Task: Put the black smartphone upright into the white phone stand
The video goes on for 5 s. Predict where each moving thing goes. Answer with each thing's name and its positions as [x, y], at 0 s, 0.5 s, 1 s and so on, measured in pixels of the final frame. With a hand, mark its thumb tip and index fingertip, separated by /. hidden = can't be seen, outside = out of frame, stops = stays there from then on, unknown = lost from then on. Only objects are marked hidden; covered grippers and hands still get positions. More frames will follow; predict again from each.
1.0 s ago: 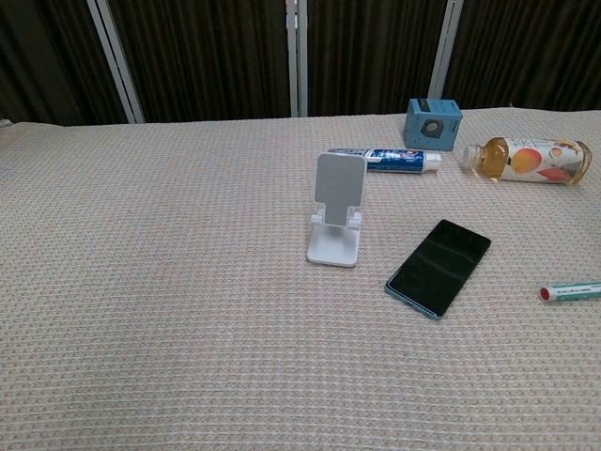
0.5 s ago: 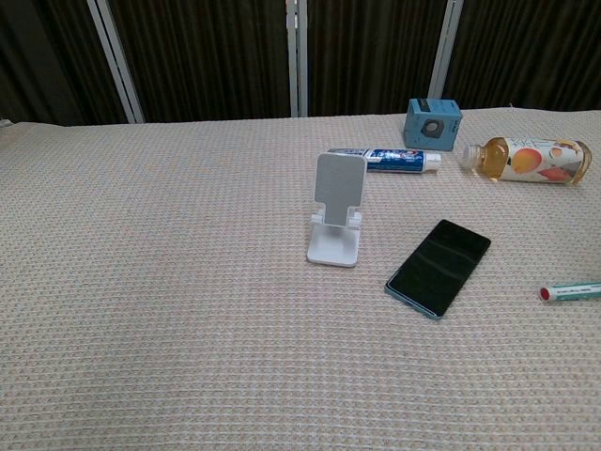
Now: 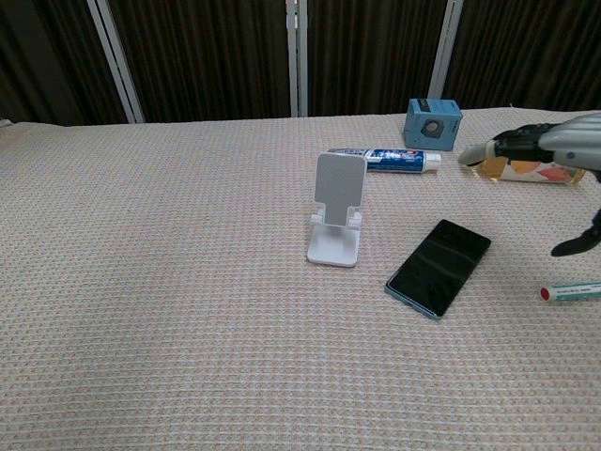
black smartphone: [439, 268] [439, 268] [439, 268] [446, 272] [454, 260] [441, 195] [376, 110] [356, 119] [347, 147] [345, 156] [347, 160]
five-fingered robot hand: [553, 253]/[460, 161] [497, 288]/[397, 225] [495, 299]/[393, 246] [487, 295]/[405, 258] [487, 281]/[420, 248] [471, 215]/[402, 186] [399, 117]/[332, 113] [376, 146]/[307, 148] [368, 174]/[300, 178] [367, 185]/[300, 189] [369, 188]/[302, 193]

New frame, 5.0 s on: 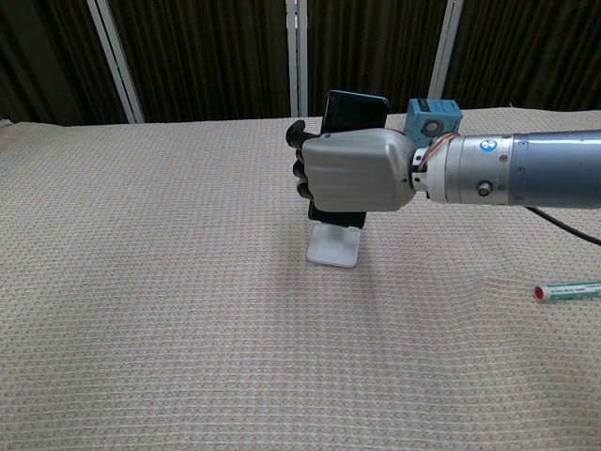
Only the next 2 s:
five-fingered robot hand: [369, 188]/[302, 193] [372, 185]/[305, 190] [374, 186]/[290, 184] [382, 160]/[289, 149] [488, 114]/[411, 28]

